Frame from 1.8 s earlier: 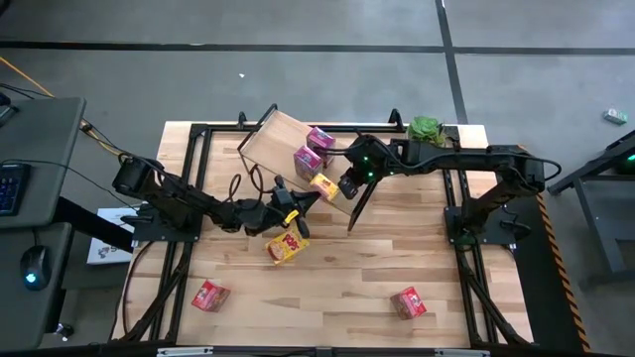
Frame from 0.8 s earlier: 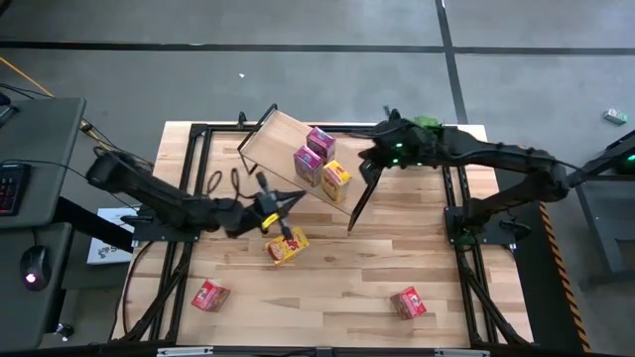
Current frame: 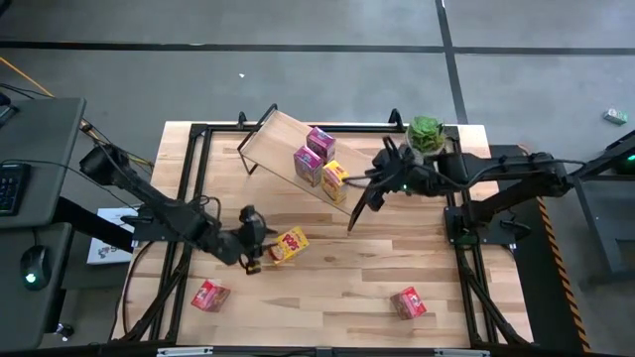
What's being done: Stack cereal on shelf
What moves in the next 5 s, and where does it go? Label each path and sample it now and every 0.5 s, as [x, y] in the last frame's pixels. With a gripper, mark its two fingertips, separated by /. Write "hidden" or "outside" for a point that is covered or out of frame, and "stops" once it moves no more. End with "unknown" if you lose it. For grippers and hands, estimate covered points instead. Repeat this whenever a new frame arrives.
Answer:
yellow cereal box: [287, 245] [287, 245] [287, 245] [287, 246] [286, 250] [285, 252] [280, 255] [265, 262] [274, 258] [283, 253] [287, 251]
robot's left gripper: [277, 233]/[278, 243] [271, 242]/[272, 247] [270, 250]/[270, 250] [274, 253]/[274, 253] [270, 258]/[270, 258] [267, 260]/[267, 260] [261, 264]/[261, 264] [261, 261]/[261, 261] [265, 263]/[265, 263] [270, 263]/[270, 263] [271, 262]/[271, 262]
robot's right gripper: [365, 173]/[365, 173] [357, 206]/[357, 206] stops

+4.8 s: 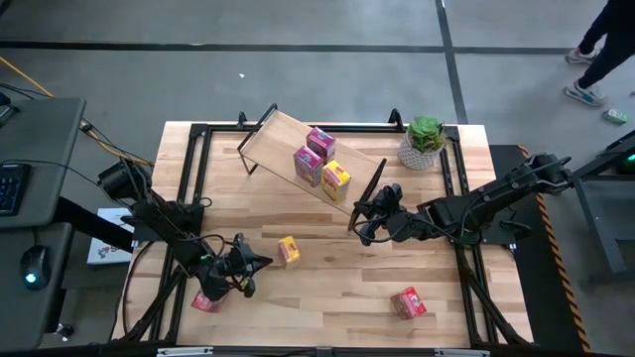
yellow cereal box: [289, 251] [285, 252] [282, 253] [282, 253] [282, 253] [282, 253] [282, 253] [287, 254] [305, 256] stops
robot's left gripper: [272, 262]/[272, 262] [269, 270]/[269, 270] [268, 250]/[266, 264] [287, 236]/[278, 260] [292, 250]/[276, 269] [293, 251]/[276, 267] [294, 250]/[279, 265] [294, 252]/[285, 263] [314, 250]/[307, 266] [305, 230]/[301, 250] [286, 217]/[284, 237]
robot's right gripper: [354, 204]/[354, 204] [354, 204]/[354, 204] [354, 204]/[354, 204] [354, 205]/[354, 205] [352, 207]/[352, 207] [352, 208]/[352, 208] [351, 208]/[351, 208] [351, 209]/[351, 209] [351, 208]/[351, 208] [341, 218]/[343, 215] [324, 269]/[325, 246]

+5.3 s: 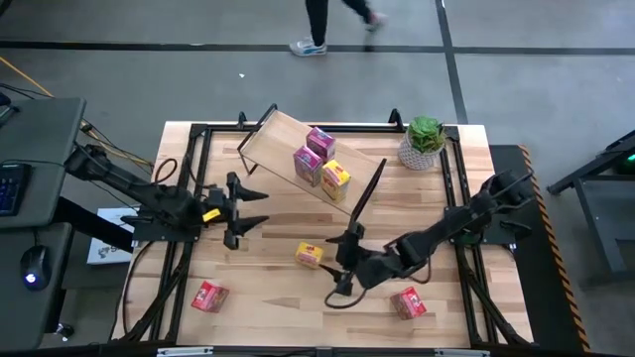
yellow cereal box: [310, 256] [310, 256] [310, 256] [311, 255] [309, 267] [314, 263] [353, 186] [357, 169] [351, 168] stops
robot's right gripper: [320, 265]/[326, 242] [315, 263]/[323, 242] [310, 263]/[317, 243] [308, 259]/[315, 243] [309, 272]/[310, 262] [314, 270]/[312, 257] [347, 189]/[354, 178] [353, 170]/[361, 161] stops

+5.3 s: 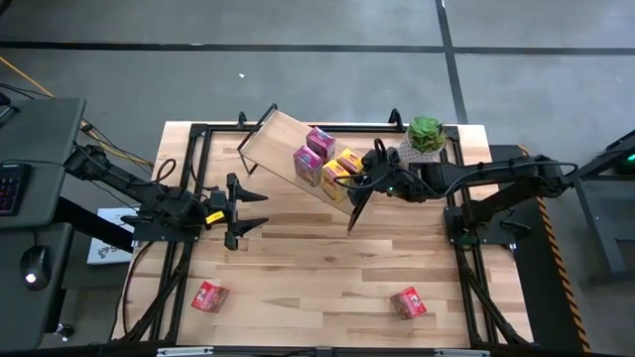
robot's right gripper: [347, 170]/[354, 164] [347, 171]/[353, 165] [344, 174]/[356, 163] [346, 175]/[356, 162] [343, 172]/[354, 159] [343, 171]/[353, 157] [342, 167]/[352, 153] [341, 164]/[351, 149] [351, 165]/[361, 150] [379, 190]/[390, 175] [385, 194]/[396, 182]

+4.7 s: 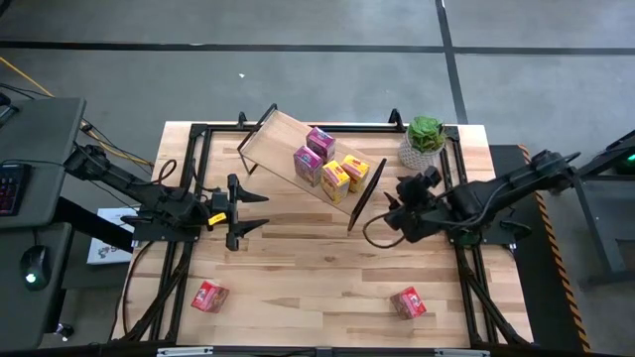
robot's left gripper: [269, 200]/[269, 219] [269, 199]/[269, 219] [269, 199]/[269, 219] [268, 199]/[269, 219] [268, 199]/[269, 219] [268, 198]/[269, 218] [289, 210]/[290, 221] [321, 200]/[321, 201] [335, 196]/[335, 196] [344, 199]/[344, 199] [325, 206]/[325, 206]
robot's right gripper: [384, 192]/[396, 179] [381, 190]/[392, 178] [366, 189]/[373, 177] [364, 180]/[364, 180] [362, 181]/[362, 180] [359, 184]/[359, 184] [362, 180]/[362, 180] [371, 166]/[371, 166] stops

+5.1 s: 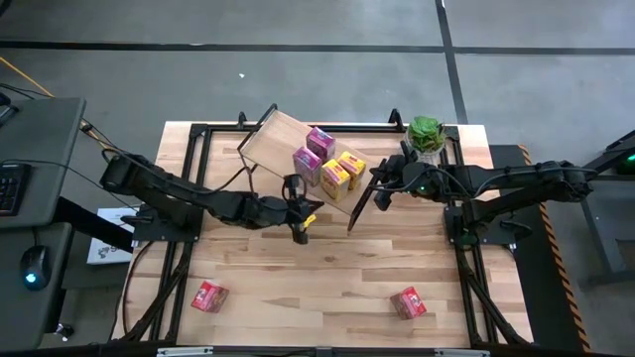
robot's left gripper: [324, 203]/[324, 203] [331, 197]/[331, 197] [332, 201]/[332, 201] [334, 202]/[334, 202] [347, 203]/[347, 203] [349, 200]/[349, 200] [331, 213]/[331, 213] [336, 197]/[336, 197] [340, 197]/[340, 197] [296, 221]/[296, 221] [256, 193]/[256, 193]
robot's right gripper: [369, 170]/[369, 170] [370, 170]/[370, 170] [370, 171]/[370, 171] [369, 170]/[369, 170] [369, 171]/[369, 171] [369, 170]/[369, 170] [369, 170]/[369, 170] [369, 170]/[369, 170] [369, 170]/[369, 170] [375, 177]/[375, 177] [372, 184]/[372, 184]

